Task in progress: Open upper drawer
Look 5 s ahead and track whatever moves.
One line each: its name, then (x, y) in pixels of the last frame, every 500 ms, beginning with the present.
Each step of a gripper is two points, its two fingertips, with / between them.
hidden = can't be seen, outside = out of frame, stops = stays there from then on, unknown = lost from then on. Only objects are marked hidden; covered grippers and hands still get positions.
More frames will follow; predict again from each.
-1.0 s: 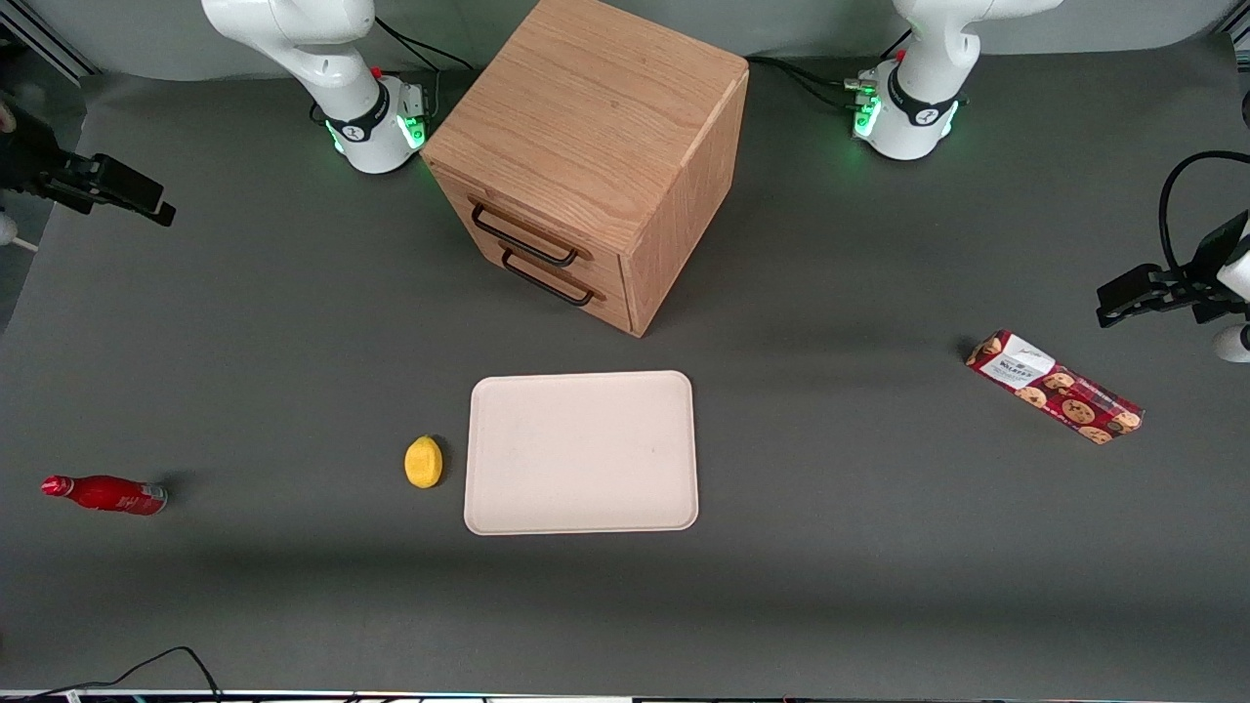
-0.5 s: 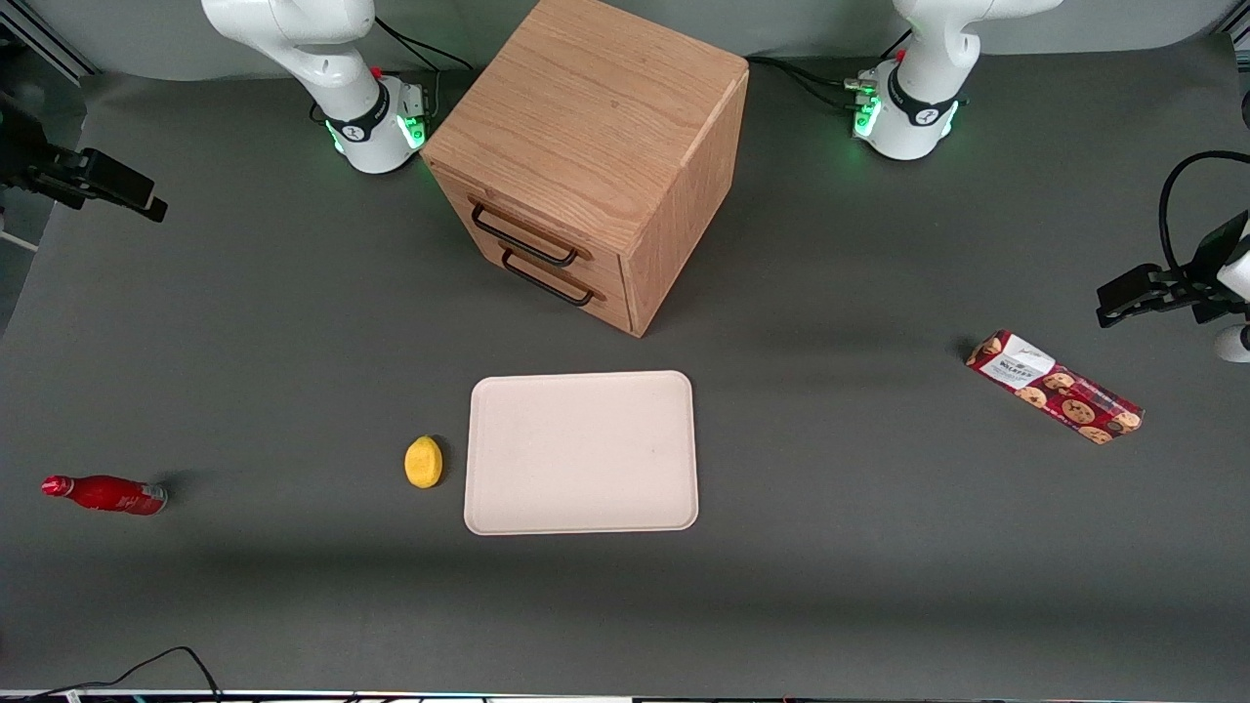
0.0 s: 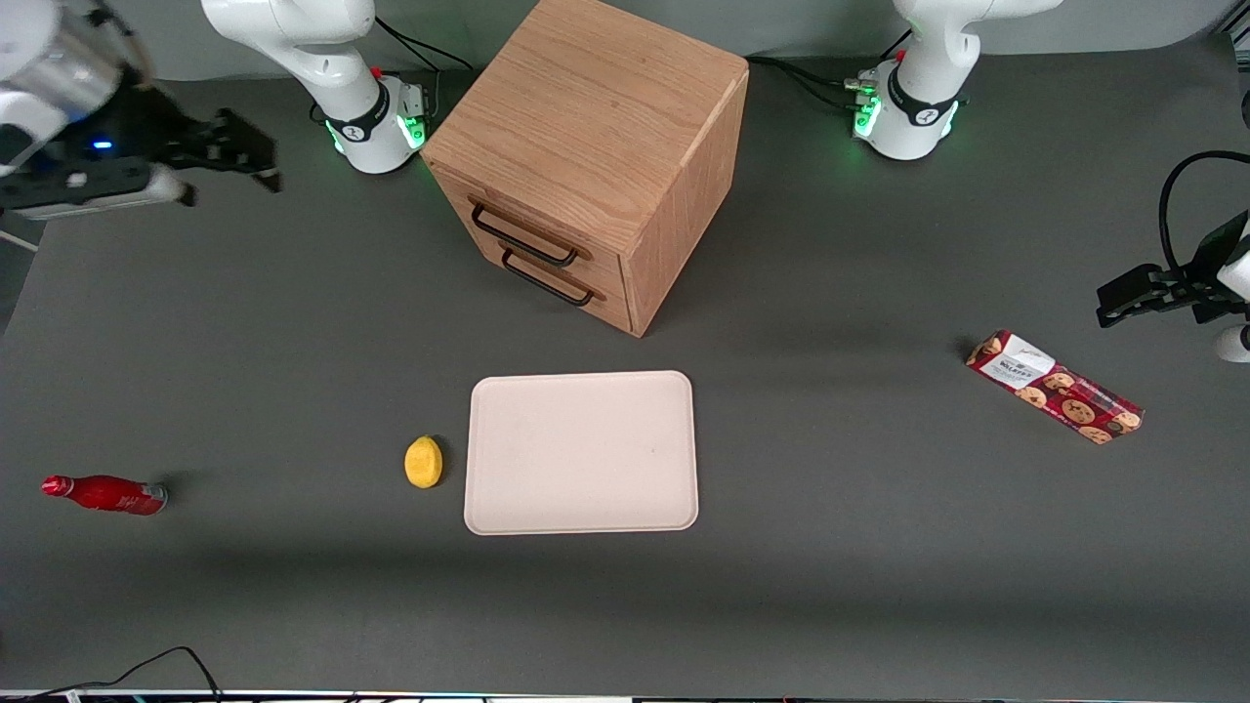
wooden upper drawer with black handle: (574, 180) (574, 180) (574, 180) (574, 180) (574, 180) (574, 180) (574, 180) (571, 184) (560, 201) (543, 223) (526, 246)
gripper: (199, 199)/(277, 186) (321, 225)/(382, 179) (436, 284)/(473, 225) (471, 294)/(505, 239) (479, 291)/(512, 241) (488, 283)/(522, 236) (490, 282)/(524, 237) (493, 288)/(528, 242) (481, 314)/(518, 269) (463, 338)/(500, 294) (448, 363)/(485, 318)

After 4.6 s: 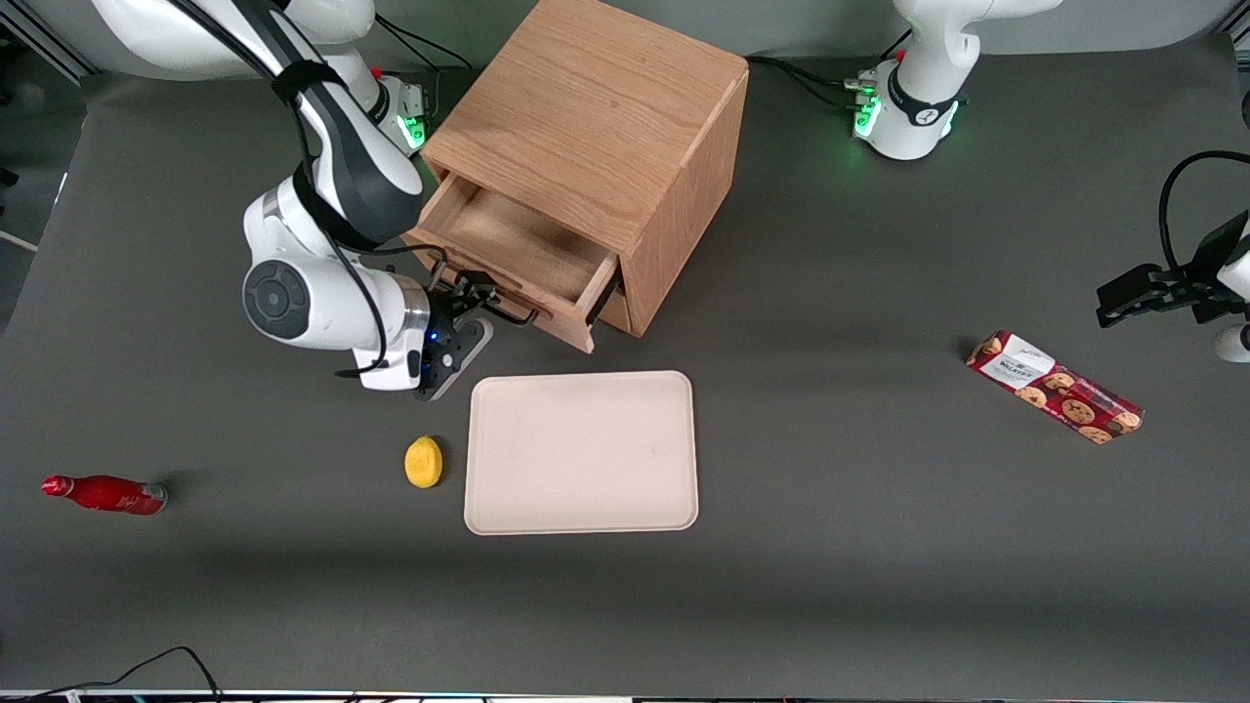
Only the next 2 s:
wooden upper drawer with black handle: (539, 228) (522, 251) (503, 276) (484, 300) (484, 305)
gripper: (458, 344)/(495, 300) (441, 371)/(478, 326) (409, 405)/(445, 358) (369, 435)/(407, 385) (255, 367)/(322, 325)

